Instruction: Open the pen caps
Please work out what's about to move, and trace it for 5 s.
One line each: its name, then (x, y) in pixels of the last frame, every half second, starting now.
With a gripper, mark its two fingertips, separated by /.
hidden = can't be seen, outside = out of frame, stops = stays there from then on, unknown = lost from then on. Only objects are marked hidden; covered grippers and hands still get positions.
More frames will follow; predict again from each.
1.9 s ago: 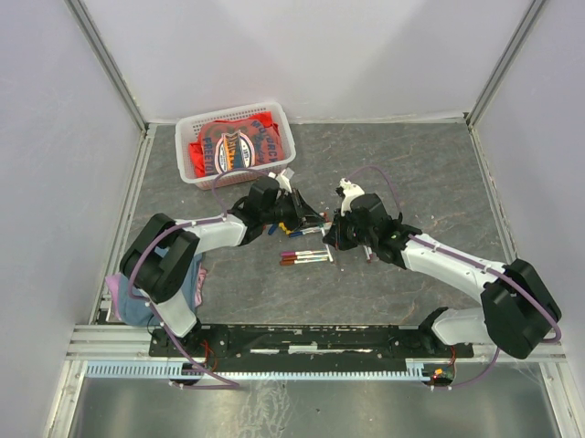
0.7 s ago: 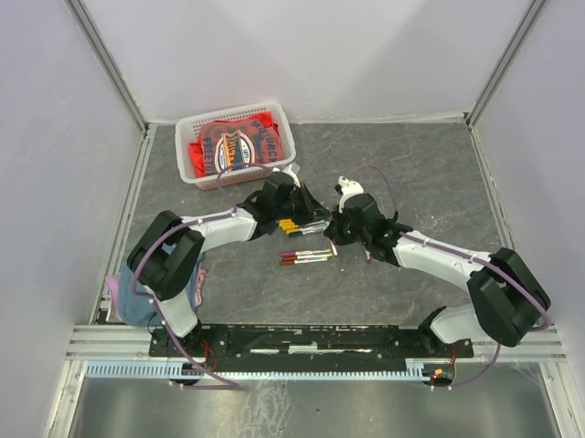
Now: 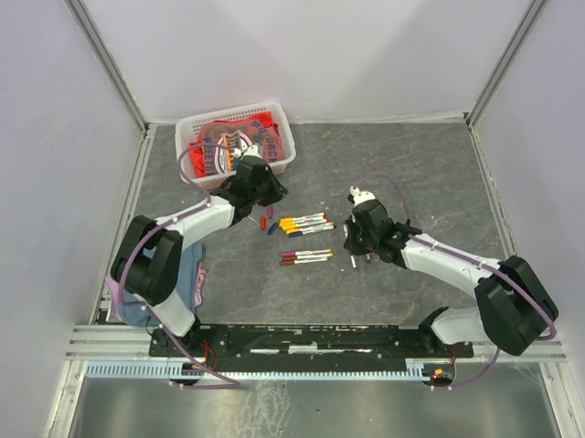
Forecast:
green pen cap: (284, 194) hidden hidden (253, 225) (253, 225) hidden (253, 225) stops
robot's left gripper: (285, 193)/(286, 192) (256, 216)/(257, 216) (252, 226)/(254, 225) (251, 227)/(256, 227) (249, 224)/(257, 223) (253, 218)/(261, 218) (282, 252)/(282, 252) (299, 265)/(299, 265) (301, 266)/(301, 266) (299, 261)/(299, 261) (296, 259)/(296, 259)
robot's right gripper: (348, 245)/(348, 245) (353, 245)/(354, 245) (356, 246)/(359, 246) (356, 245)/(363, 245) (344, 240)/(356, 236) (326, 229)/(338, 223) (306, 208)/(315, 204) (305, 208)/(311, 206) (304, 211)/(311, 209) (305, 214)/(312, 212) (310, 218)/(317, 217)

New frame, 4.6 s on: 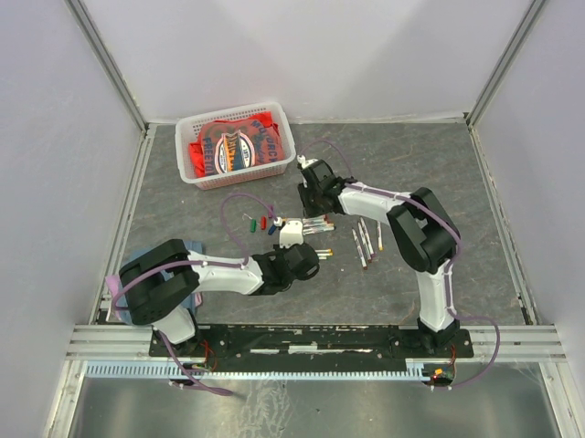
yellow pen cap: (287, 220) hidden hidden hidden (300, 224) (302, 225) (304, 227) (306, 228) stops
white pen with red end: (307, 219) (309, 224) (311, 228) (313, 234) (314, 237) (314, 241) (314, 243) (313, 246) stops
white pen with pale pink end: (307, 223) (309, 228) (310, 232) (311, 237) (311, 240) (310, 242) stops
yellow-capped white pen: (308, 226) (309, 231) (310, 236) (309, 240) (308, 243) (306, 244) (304, 246) stops
blue-capped white pen: (312, 231) (313, 239) (314, 242) (314, 247) (311, 251) (309, 254) (306, 257) (303, 258) stops
red-capped white pen with yellow end: (307, 256) (307, 256) (307, 255) (306, 255) (303, 256) (301, 256) (298, 257) stops
brown-capped white pen: (303, 260) (302, 259) (300, 258) hidden (295, 255) (294, 255) (291, 254) stops
robot's left gripper: (298, 260)/(298, 260) (295, 259)/(295, 259) (294, 256)/(294, 256) (293, 254)/(293, 254) (292, 253)/(292, 253) (289, 250)/(289, 250) (286, 249)/(286, 249) (285, 248)/(285, 248) (283, 246)/(283, 246) stops
robot's right gripper: (306, 214)/(313, 212) (311, 219)/(318, 218) (314, 223)/(321, 223) (318, 230)/(325, 229) (319, 235)/(326, 235) (321, 242)/(328, 242) (319, 246)/(327, 246) (317, 252)/(324, 252) (316, 254)/(323, 254) (316, 255)/(324, 255) (325, 258)/(333, 258)

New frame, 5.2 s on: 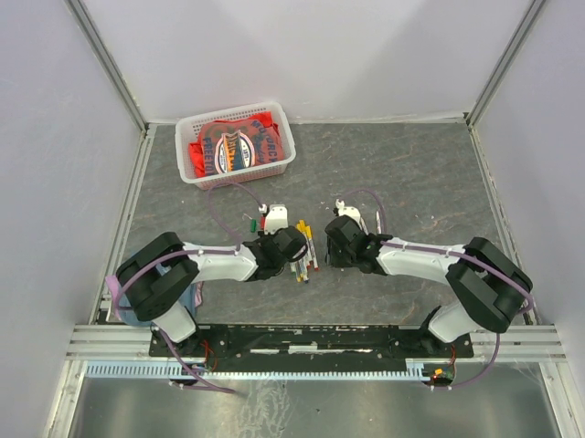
robot's left gripper: (278, 246)/(278, 246) (272, 250)/(272, 250) (267, 248)/(276, 247) (266, 248)/(276, 248) (265, 249)/(276, 249) (265, 246)/(281, 245) (274, 236)/(292, 234) (289, 232)/(305, 228) (299, 228)/(308, 224) (302, 229)/(306, 227) (305, 227)/(306, 226)
robot's right gripper: (327, 259)/(335, 259) (319, 255)/(327, 255) (315, 253)/(323, 252) (313, 252)/(321, 251) (313, 253)/(320, 252) (316, 255)/(316, 255) (325, 259)/(325, 259) (315, 256)/(315, 256) (310, 258)/(310, 258) stops

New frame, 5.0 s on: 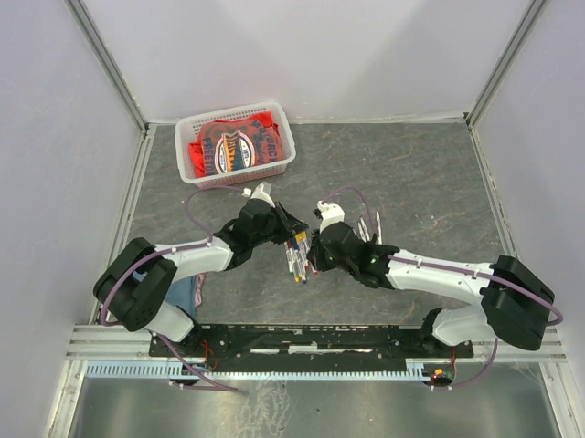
yellow pen cap: (303, 230) (303, 231) (302, 229) (306, 222) (288, 210) (270, 214) (259, 227) stops
white pen with red end: (310, 252) (310, 252) (309, 249) (313, 242) (323, 250) (335, 250) (347, 246) (351, 248) (354, 248) stops
robot's left gripper: (305, 227)/(307, 227) (307, 227)/(308, 226) (302, 223)/(304, 222) (306, 213)/(308, 212) (280, 196)/(281, 195) (268, 200)/(270, 199) (257, 222)/(259, 221) (255, 225)/(259, 225) (255, 224)/(260, 223) (257, 222)/(264, 220) (262, 219)/(268, 217)
robot's right gripper: (308, 255)/(312, 254) (306, 251)/(310, 250) (306, 247)/(306, 247) (311, 239)/(311, 239) (322, 253)/(322, 253) (333, 245)/(333, 245) (348, 243)/(348, 243) (348, 246)/(352, 246) (347, 243)/(353, 242) (324, 235)/(331, 234) (308, 240)/(315, 238)

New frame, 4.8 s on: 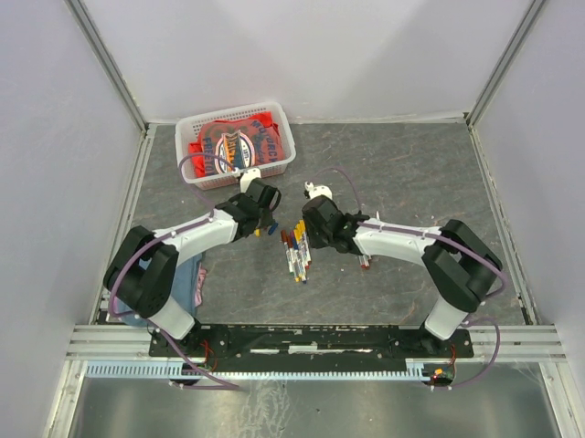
white pen with pale pink end: (306, 245) (305, 245) (307, 244) (310, 243) (318, 246) (313, 242) stops
robot's left gripper: (260, 218)/(267, 217) (264, 219)/(270, 218) (265, 220)/(272, 219) (267, 220)/(275, 218) (282, 214)/(294, 211) (300, 217)/(310, 214) (304, 217)/(310, 215) (308, 218)/(308, 218) (309, 218)/(309, 218) stops
robot's right gripper: (309, 238)/(316, 237) (306, 242)/(313, 240) (305, 244)/(312, 242) (308, 246)/(308, 246) (318, 247)/(318, 247) (312, 239)/(312, 239) (308, 239)/(308, 239) (307, 240)/(311, 240) (309, 237)/(315, 236) (309, 237)/(315, 236) (303, 235)/(311, 234)

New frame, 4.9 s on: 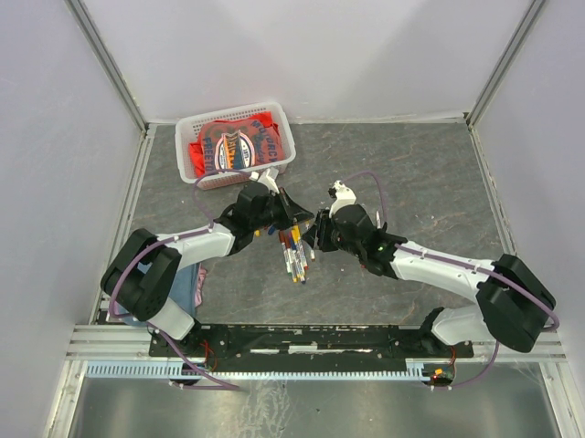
yellow pen cap: (306, 219) (307, 219) (310, 223) (289, 211) hidden hidden hidden (261, 238) (261, 238) hidden hidden
white pen with pale pink end: (310, 241) (312, 240) (317, 243) (327, 252) (337, 251) (344, 250) stops
robot's left gripper: (312, 216)/(312, 216) (312, 215)/(312, 215) (313, 219)/(313, 219) (289, 203)/(289, 203) (269, 216)/(269, 216) (257, 230)/(257, 230) (256, 234)/(259, 233) (253, 234)/(259, 232) (252, 233)/(259, 232) (255, 232)/(262, 231) (257, 229)/(264, 227)
robot's right gripper: (303, 236)/(311, 235) (309, 235)/(309, 235) (315, 240)/(315, 240) (324, 248)/(324, 248) (337, 248)/(337, 248) (343, 250)/(344, 250) (340, 250)/(348, 248) (319, 241)/(329, 239) (307, 250)/(317, 247) (301, 250)/(312, 247) (300, 253)/(310, 250)

